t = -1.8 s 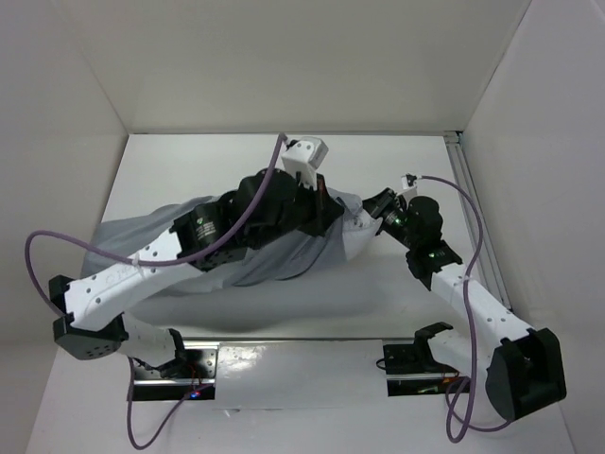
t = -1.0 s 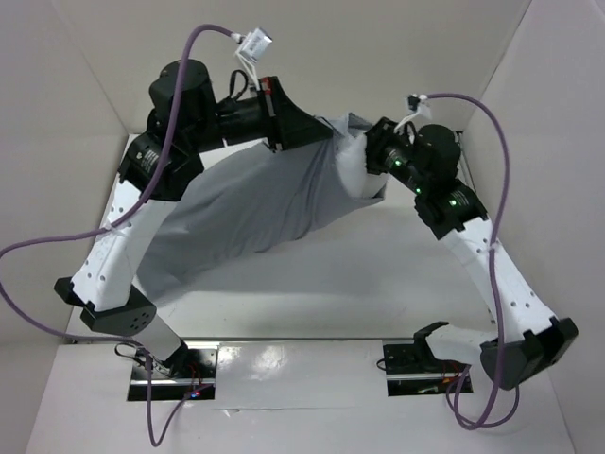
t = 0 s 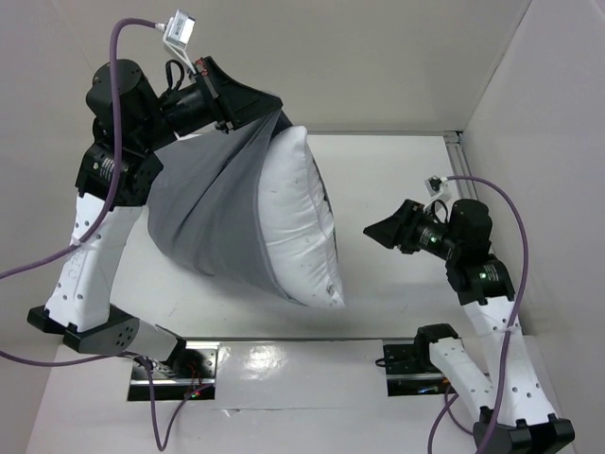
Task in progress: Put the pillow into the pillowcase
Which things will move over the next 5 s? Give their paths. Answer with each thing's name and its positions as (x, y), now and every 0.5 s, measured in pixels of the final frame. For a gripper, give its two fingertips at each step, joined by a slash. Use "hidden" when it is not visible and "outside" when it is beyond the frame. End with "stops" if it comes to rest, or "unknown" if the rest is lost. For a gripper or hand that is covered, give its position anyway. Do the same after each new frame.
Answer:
white pillow: (251, 213) (253, 205) (253, 201) (257, 201) (258, 199) (245, 202) (241, 214) (241, 213) (253, 216) stops
grey pillowcase: (223, 206) (226, 200) (228, 197) (233, 197) (234, 197) (221, 201) (220, 211) (223, 210) (236, 212) stops
robot's left gripper: (280, 99)/(280, 99) (279, 96)/(279, 96) (280, 91)/(280, 91) (286, 90)/(286, 90) (300, 95)/(300, 95) (311, 115)/(311, 115) (330, 141)/(330, 141) (338, 138)/(338, 138) (365, 150)/(365, 150) (363, 147)/(363, 147) (359, 143)/(359, 143)
robot's right gripper: (365, 229)/(377, 231) (372, 225)/(383, 224) (371, 250)/(379, 258) (359, 261)/(363, 265) (364, 240)/(374, 252) (360, 253)/(367, 269) (352, 243)/(352, 261) (343, 253)/(344, 267) (330, 265)/(333, 281) (332, 272)/(336, 291) (338, 272)/(339, 292)

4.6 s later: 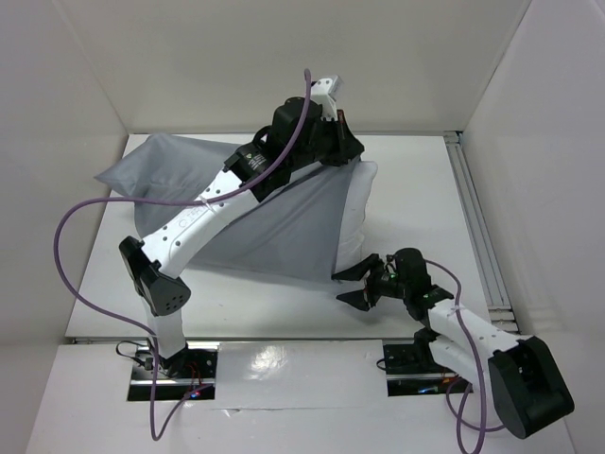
white pillow: (257, 217) (256, 215) (256, 214) (252, 207) (298, 164) (315, 133) (315, 129) (324, 130) (326, 141) (322, 126) (315, 152)
grey pillowcase: (240, 213) (239, 212) (238, 210) (234, 204) (288, 175) (312, 153) (314, 146) (324, 143) (325, 153) (320, 137) (314, 157)
robot's left gripper: (363, 147)/(363, 147) (358, 142)/(358, 142) (358, 144)/(358, 144) (353, 144)/(353, 144) (273, 70)/(273, 70) (180, 40)/(180, 40) (161, 20)/(161, 20) (173, 14)/(173, 14) (184, 31)/(184, 31) (193, 23)/(193, 23) (205, 61)/(205, 61)
robot's right gripper: (333, 276)/(337, 295) (340, 269)/(340, 289) (327, 280)/(328, 290) (326, 273)/(326, 273) (414, 136)/(414, 136) (456, 12)/(456, 12) (446, 1)/(446, 1) outside (467, 4)/(467, 4) (457, 7)/(457, 7) (432, 69)/(432, 69)

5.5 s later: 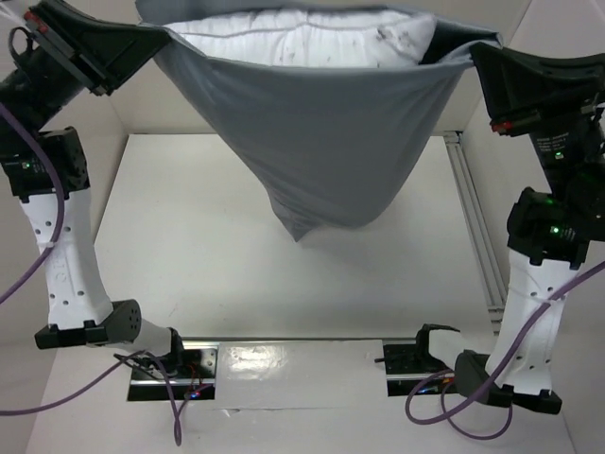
white pillow: (317, 106) (317, 142) (272, 127) (226, 177) (278, 186) (296, 208) (292, 236) (294, 230) (293, 232) (292, 230) (291, 227)
grey pillowcase: (320, 121) (315, 149) (270, 133) (225, 178) (277, 195) (293, 209) (287, 236) (289, 230) (288, 232) (288, 230) (286, 227)
robot's left gripper: (168, 29)/(168, 29) (184, 23)/(184, 23) (122, 17)/(122, 17) (141, 47)/(141, 47) (129, 33)/(127, 39) (155, 80)/(153, 66) (191, 189)/(209, 168) (174, 207)/(197, 187) (173, 204)/(191, 182) (180, 196)/(199, 176) (151, 202)/(170, 180)
robot's right gripper: (475, 35)/(475, 35) (446, 18)/(446, 18) (425, 31)/(425, 31) (361, 106)/(361, 106) (400, 134)/(400, 134) (396, 172)/(397, 173) (403, 223)/(423, 240) (397, 191)/(419, 207) (390, 166)/(409, 179) (388, 167)/(393, 171) (387, 164)/(392, 168)

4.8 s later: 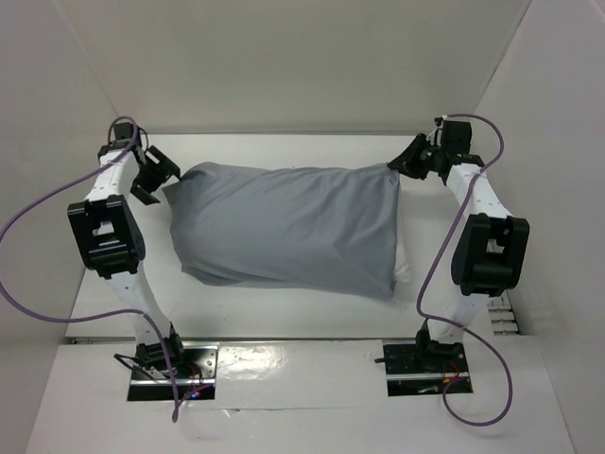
robot's left gripper: (159, 201)/(178, 180) (162, 197)/(179, 177) (165, 192)/(178, 174) (178, 199)/(183, 192) (160, 177)/(160, 177) (155, 169)/(155, 169) (153, 165)/(153, 165) (152, 163)/(152, 163) (152, 161)/(152, 161) (153, 161)/(153, 161) (152, 155)/(152, 155)
robot's right gripper: (388, 165)/(391, 167) (387, 164)/(392, 169) (387, 165)/(393, 169) (388, 164)/(393, 169) (387, 162)/(396, 169) (386, 161)/(398, 170) (388, 170)/(394, 175) (392, 170)/(395, 172) (386, 168)/(394, 174) (386, 181)/(396, 187) (393, 168)/(393, 168)

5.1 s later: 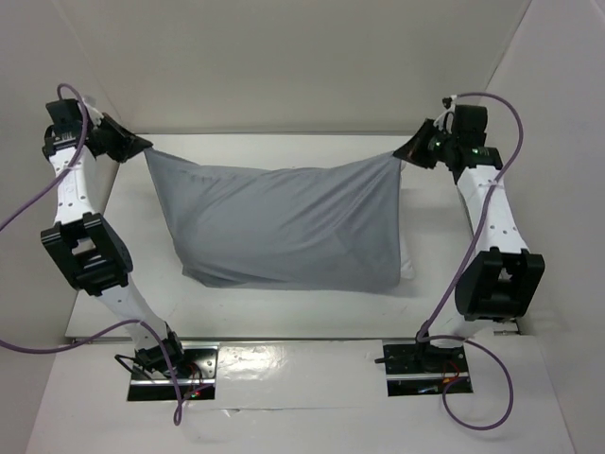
white pillow: (291, 225) (292, 169) (296, 187) (290, 206) (288, 215) (288, 219) (279, 221) (233, 217) (205, 215) stops
grey pillowcase: (284, 222) (285, 167) (288, 184) (285, 205) (284, 214) (284, 218) (274, 220) (229, 214) (201, 211) stops
robot's left gripper: (150, 144)/(150, 144) (101, 78)/(101, 78) (95, 96)/(95, 96) (143, 141)/(150, 124) (181, 171)/(200, 159) (258, 199)/(280, 199) (319, 211)/(341, 219) (296, 221)/(322, 233) (256, 225)/(281, 235) (264, 224)/(264, 224) (287, 222)/(287, 222)
robot's right gripper: (396, 153)/(396, 153) (437, 108)/(437, 108) (439, 109)/(439, 109) (412, 170)/(414, 171) (399, 179)/(420, 188) (417, 221)/(420, 224) (366, 236)/(366, 236) (357, 226)/(363, 231) (354, 237)/(362, 244) (304, 257)/(309, 260) (275, 248)/(277, 248)

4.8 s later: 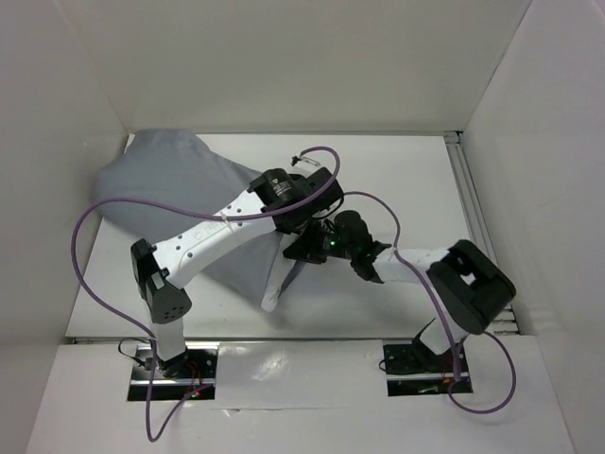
grey pillowcase: (202, 210) (203, 205) (203, 215) (202, 231) (201, 246) (201, 247) (245, 231) (270, 221) (272, 222) (282, 217) (295, 211)
robot's left gripper: (276, 222)/(276, 222) (309, 219)/(309, 219) (324, 223)/(324, 223) (307, 190)/(335, 195) (216, 171)/(246, 167) (143, 239)/(167, 224) (191, 224)/(211, 216) (220, 197)/(240, 193) (182, 221)/(201, 213) (220, 208)/(239, 204) (206, 179)/(231, 173)
robot's right gripper: (283, 252)/(286, 253) (268, 227)/(269, 227) (271, 221)/(272, 222) (304, 220)/(316, 229) (336, 222)/(357, 231) (297, 203)/(310, 207) (346, 179)/(346, 179) (390, 165)/(418, 180) (345, 194)/(346, 194) (362, 192)/(364, 192) (375, 160)/(408, 170)

